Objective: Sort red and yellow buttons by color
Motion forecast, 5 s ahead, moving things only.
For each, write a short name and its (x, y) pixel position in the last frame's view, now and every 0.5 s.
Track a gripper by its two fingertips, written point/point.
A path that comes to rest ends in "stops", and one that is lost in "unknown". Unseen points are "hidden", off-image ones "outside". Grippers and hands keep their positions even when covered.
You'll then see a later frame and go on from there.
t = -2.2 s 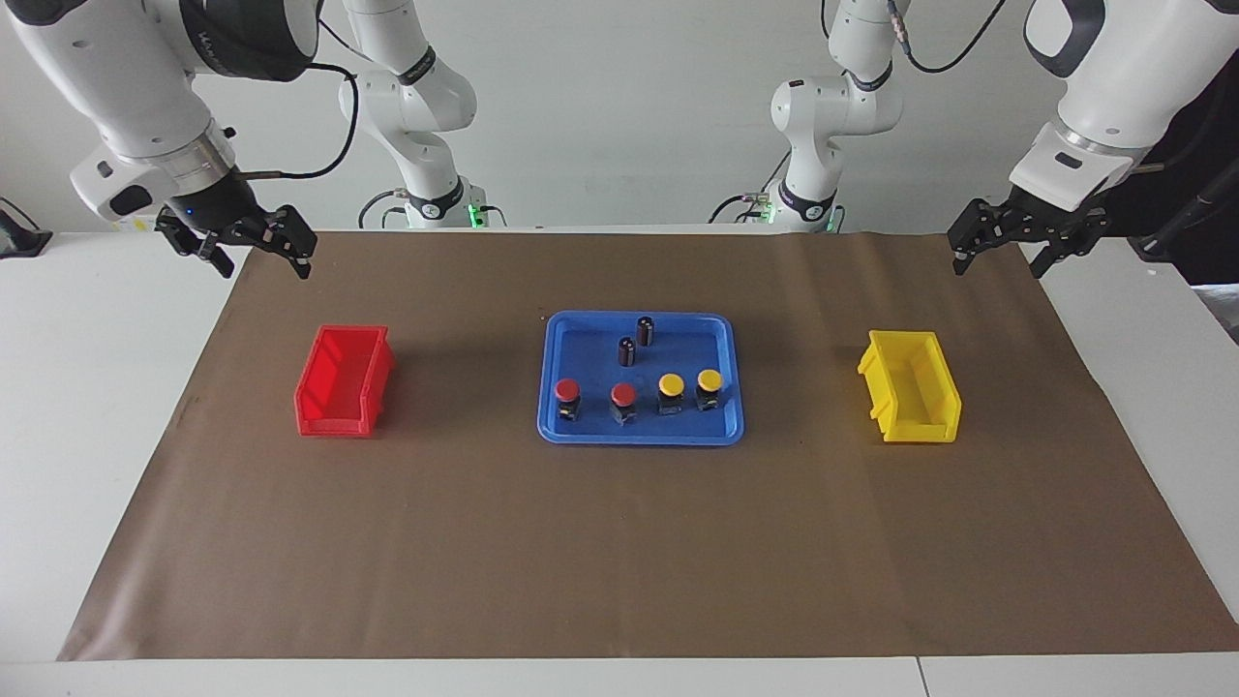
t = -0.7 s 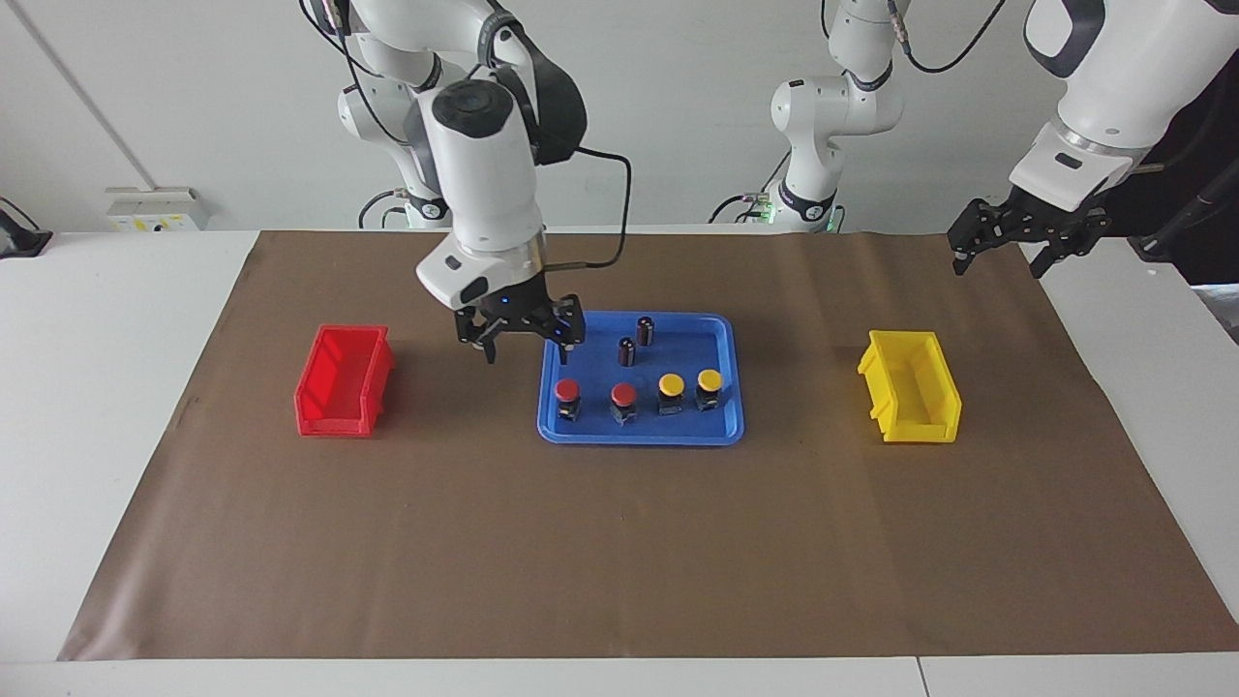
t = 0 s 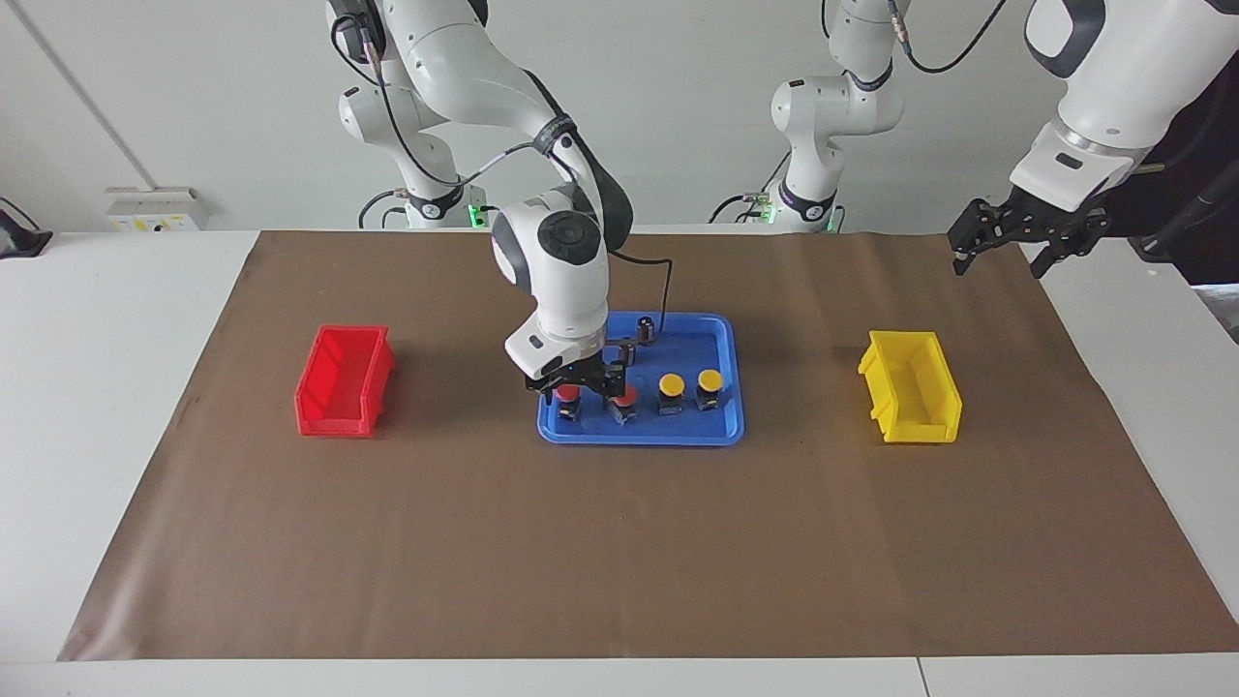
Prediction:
red push button: (567, 399) (567, 399) (564, 391) (395, 361) (356, 353) (343, 351) (349, 354) stops
yellow push button: (709, 389) (709, 389) (709, 389) (709, 389) (709, 389) (709, 389) (756, 375) (833, 354) (897, 359) (912, 364) (905, 366)
robot's left gripper: (962, 270)/(1035, 272) (962, 270)/(1035, 272) (962, 272)/(1034, 274) (786, 327)/(848, 324) (701, 377)/(746, 374) (692, 382)/(732, 379) (702, 385)/(725, 383) (824, 346)/(850, 342) (918, 348)/(944, 347) (907, 358)/(931, 358) (897, 363)/(921, 362)
robot's right gripper: (551, 402)/(602, 407) (549, 397)/(589, 400) (554, 392)/(578, 394) (380, 357)/(408, 355) (316, 347)/(342, 344) (327, 348)/(351, 345) (337, 353)/(360, 350) (338, 353)/(361, 350) (325, 348)/(363, 343) (383, 344)/(428, 338) (602, 390)/(645, 391)

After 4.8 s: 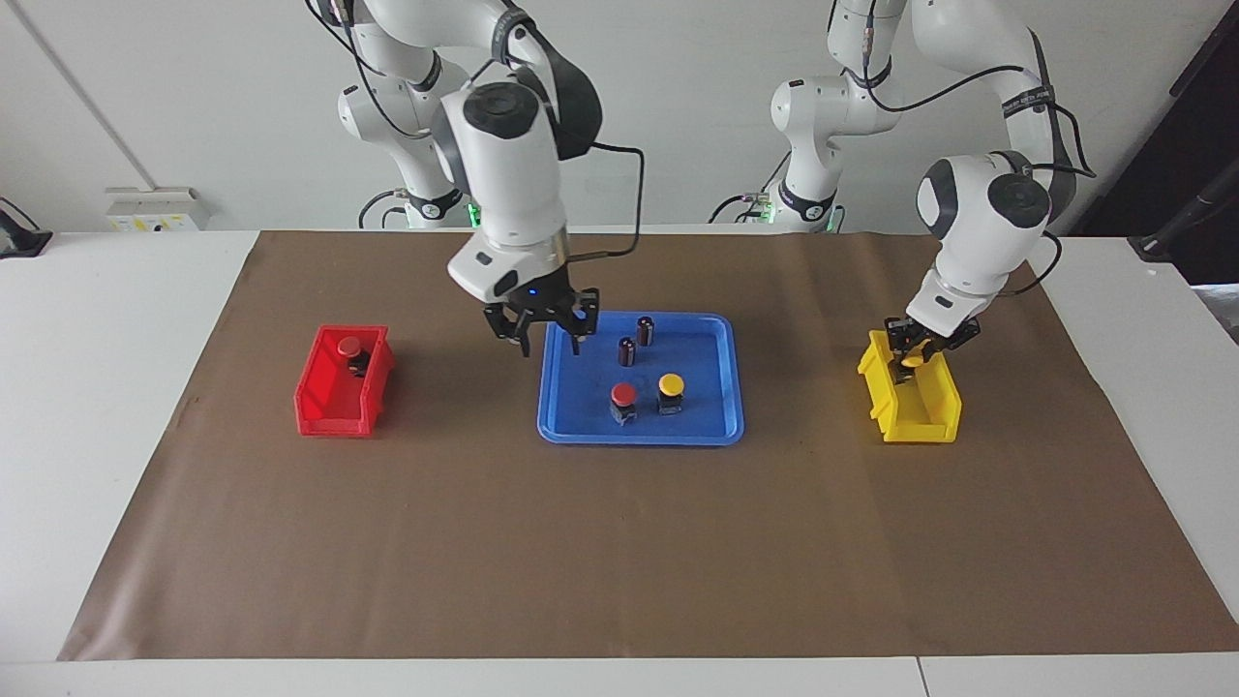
red push button: (623, 403) (623, 403) (623, 403) (623, 403) (590, 394) (408, 361) (325, 369) (330, 381) (337, 390) stops
yellow push button: (670, 393) (670, 393) (670, 393) (670, 393) (670, 393) (670, 393) (670, 393) (670, 393) (670, 393) (688, 389) (802, 367)
robot's left gripper: (900, 360)/(923, 360) (894, 363)/(929, 362) (935, 328)/(996, 324) (976, 251)/(1046, 246) (978, 239)/(1049, 234) (871, 283)/(937, 279) (678, 375)/(732, 366) (653, 381)/(701, 372) (650, 391)/(691, 384) (664, 389)/(686, 385) (802, 359)/(829, 354)
robot's right gripper: (527, 353)/(573, 352) (609, 412)/(649, 413) (606, 403)/(646, 403) (604, 403)/(642, 403) (610, 397)/(634, 397) (393, 357)/(421, 355) (294, 370)/(321, 366) (311, 380)/(337, 376) (321, 389)/(346, 386) (321, 394)/(356, 388) (269, 377)/(332, 368)

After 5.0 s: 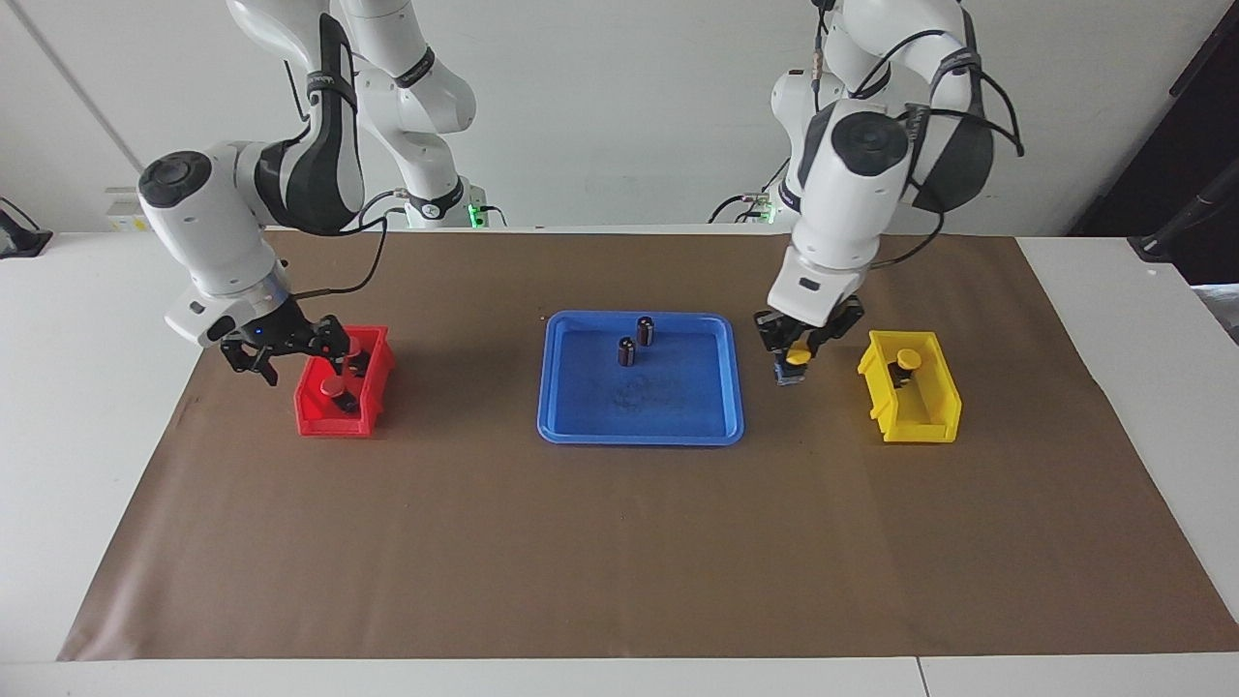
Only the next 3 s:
yellow push button: (792, 366) (923, 384) (931, 391) (919, 400) stops
robot's left gripper: (783, 360)/(810, 355) (931, 375)/(957, 373) (927, 384)/(951, 382) (909, 398)/(932, 396) (905, 407)/(934, 404) (931, 390)/(976, 387) (965, 297)/(1031, 294)
robot's right gripper: (276, 381)/(336, 372) (215, 291)/(289, 284) (205, 275)/(276, 270) stops

